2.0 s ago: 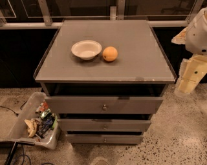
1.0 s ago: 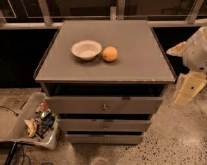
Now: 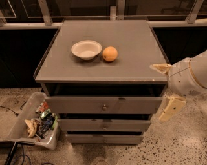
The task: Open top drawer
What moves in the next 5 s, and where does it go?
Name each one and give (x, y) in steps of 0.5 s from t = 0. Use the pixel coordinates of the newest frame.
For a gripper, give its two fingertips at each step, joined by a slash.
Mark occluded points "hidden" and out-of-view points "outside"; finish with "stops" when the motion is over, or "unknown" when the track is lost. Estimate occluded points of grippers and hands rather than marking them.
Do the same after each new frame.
robot gripper: (150, 67)/(159, 121) (141, 75)/(147, 127) (135, 84)/(138, 131) (137, 85)/(138, 126) (136, 87)/(136, 126) (135, 88)/(134, 125) (134, 89)/(132, 123) (133, 91)/(131, 121) (132, 93)/(130, 113) (132, 96)/(130, 107) (132, 97)/(131, 108)

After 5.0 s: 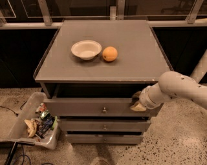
gray drawer with metal knob: (103, 100) (103, 101) (103, 102) (103, 102) (103, 102) (103, 103) (103, 105) (103, 106) (103, 108) stops
robot gripper: (132, 97)/(131, 108) (132, 98)/(131, 109) (133, 99)/(131, 111) (133, 99)/(131, 113) (133, 100)/(131, 118) (133, 101)/(131, 114) (134, 105)/(132, 117) (134, 107)/(133, 119) (135, 109)/(133, 122) (135, 109)/(133, 123) (135, 111)/(134, 125)

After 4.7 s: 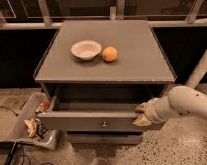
gray drawer with metal knob: (103, 108) (103, 109) (103, 110) (103, 112) (103, 114) (103, 114) (103, 113) (103, 112) (103, 114) (102, 117) (102, 118)
robot gripper: (135, 110)/(133, 123) (136, 112)/(134, 125) (137, 115)/(135, 128) (137, 118)/(136, 131) (138, 121)/(136, 135) (138, 122)/(137, 136) (138, 121)/(136, 135) (138, 118)/(136, 133) (139, 122)/(137, 137) (140, 127)/(139, 142) (141, 129)/(140, 145)

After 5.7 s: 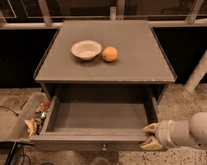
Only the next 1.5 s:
robot gripper: (142, 131)/(140, 147) (142, 131)/(140, 147) (141, 131)/(140, 146) (146, 119)/(143, 153)

